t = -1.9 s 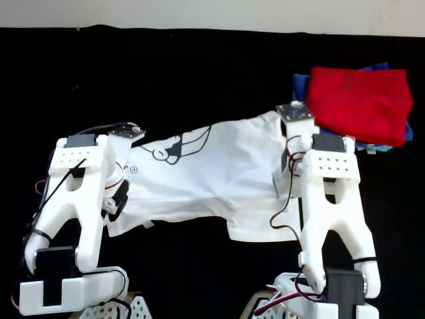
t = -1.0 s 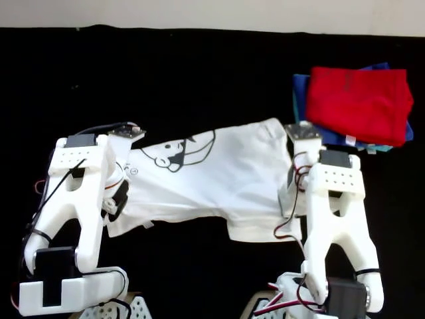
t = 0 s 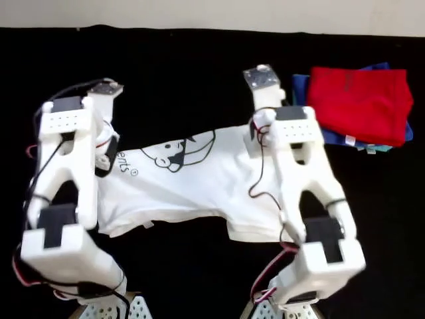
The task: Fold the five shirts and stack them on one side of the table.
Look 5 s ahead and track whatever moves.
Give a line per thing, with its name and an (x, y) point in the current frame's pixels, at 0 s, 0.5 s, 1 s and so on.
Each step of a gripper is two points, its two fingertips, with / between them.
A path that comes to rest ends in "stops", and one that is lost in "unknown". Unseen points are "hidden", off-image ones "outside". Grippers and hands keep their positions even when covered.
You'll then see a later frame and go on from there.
white printed T-shirt: (204, 181) (196, 174) (191, 169) stops
left gripper: (92, 163)/(109, 166) (89, 149)/(98, 151) (85, 149)/(94, 150) (87, 180)/(100, 182) (90, 193)/(103, 196) (93, 200)/(102, 202) (96, 202)/(102, 204) (96, 204)/(105, 205) (97, 203)/(109, 206) stops
right gripper: (256, 149)/(272, 146) (257, 133)/(266, 131) (259, 117)/(267, 115) (262, 103)/(276, 101) (245, 138)/(257, 135) (245, 179)/(254, 175) (254, 194)/(261, 191) (240, 202)/(246, 199) (219, 214)/(225, 211) (212, 216)/(218, 212) (218, 211)/(224, 208)

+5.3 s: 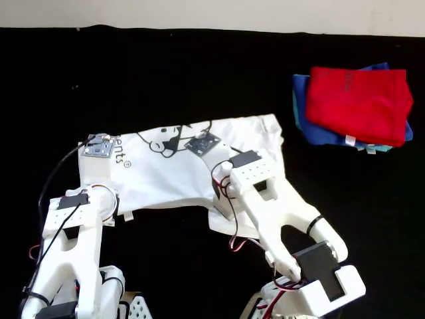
right gripper: (226, 207)/(232, 204) (231, 218)/(236, 215) (231, 217)/(236, 214) (249, 217)/(254, 214) (271, 217)/(276, 214) (266, 202)/(272, 200) (231, 217)/(244, 209) (229, 222)/(242, 214) (237, 227)/(244, 221) (245, 223)/(249, 220) (248, 193)/(252, 190)

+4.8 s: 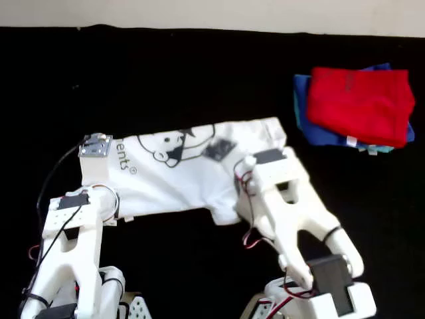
white printed T-shirt: (191, 172) (185, 165) (185, 165) (185, 165) (185, 165) (185, 165) (185, 165) (185, 165) (178, 166) (138, 173) (135, 171)
left gripper: (101, 205)/(112, 207) (101, 205)/(112, 207) (101, 205)/(112, 207) (101, 205)/(112, 207) (97, 203)/(109, 205) (92, 197)/(106, 200) (90, 194)/(108, 197) (89, 191)/(111, 195) (90, 188)/(95, 189) (50, 188)/(55, 187) (84, 169)/(89, 170)
right gripper: (250, 213)/(254, 210) (244, 163)/(249, 159) (254, 132)/(260, 130) (263, 145)/(270, 142) (271, 146)/(281, 141) (275, 142)/(290, 136) (280, 157)/(294, 151) (285, 172)/(299, 165) (284, 182)/(297, 175) (273, 216)/(284, 211) (278, 232)/(286, 229)

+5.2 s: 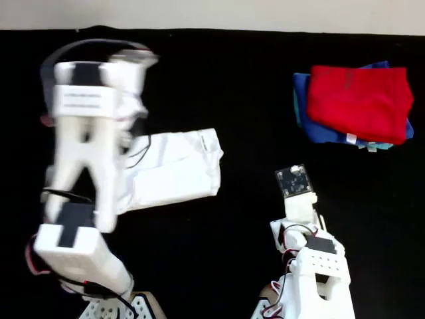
white printed T-shirt: (144, 169) (170, 170) (172, 171) (173, 171) (173, 171) (173, 171) (172, 171) (171, 170) (171, 170) stops
left gripper: (118, 157)/(123, 159) (202, 168)/(207, 171) (192, 171)/(196, 174) (181, 173)/(186, 176) (183, 165)/(188, 168) (187, 155)/(193, 157) (190, 144)/(195, 147) (181, 137)/(187, 139) (156, 140)/(161, 142) (115, 145)/(121, 146) (110, 156)/(115, 157)

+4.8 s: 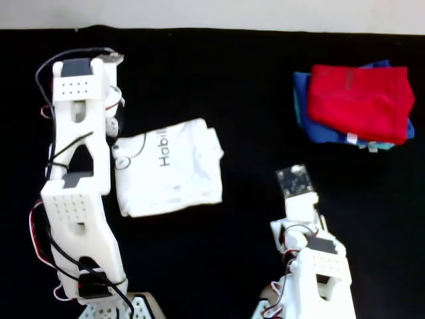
white printed T-shirt: (167, 169) (167, 169) (167, 170) (167, 170) (167, 170) (167, 170) (175, 165) (212, 142) (258, 117) (319, 89) (325, 81)
left gripper: (108, 141)/(114, 142) (113, 178)/(118, 179) (117, 202)/(123, 203) (98, 212)/(103, 212) (96, 220)/(101, 219) stops
right gripper: (285, 234)/(291, 233) (285, 234)/(291, 233) (285, 234)/(291, 233) (286, 211)/(294, 209) (235, 174)/(255, 169) (186, 163)/(215, 157) (197, 163)/(223, 156) (242, 131)/(257, 128) (288, 100)/(293, 99) (324, 77)/(329, 78) (335, 72)/(341, 73)

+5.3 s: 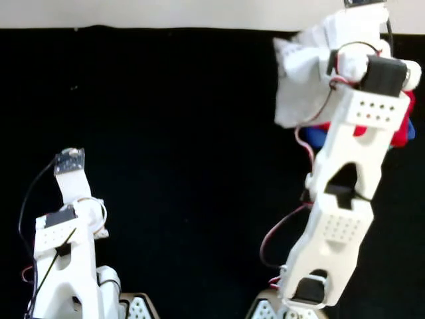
white printed T-shirt: (329, 76) (347, 90) (353, 101) (352, 104) (352, 104) (353, 103) (354, 102) (355, 101) (355, 100) (355, 100) (358, 99)
right gripper: (343, 69)/(348, 70) (377, 83)/(383, 85) (390, 100)/(397, 102) (383, 99)/(397, 102) (375, 89)/(394, 96) (373, 88)/(392, 95) (372, 88)/(389, 94) (375, 82)/(391, 89) (376, 84)/(392, 90) (376, 91)/(392, 96) (383, 97)/(397, 102)

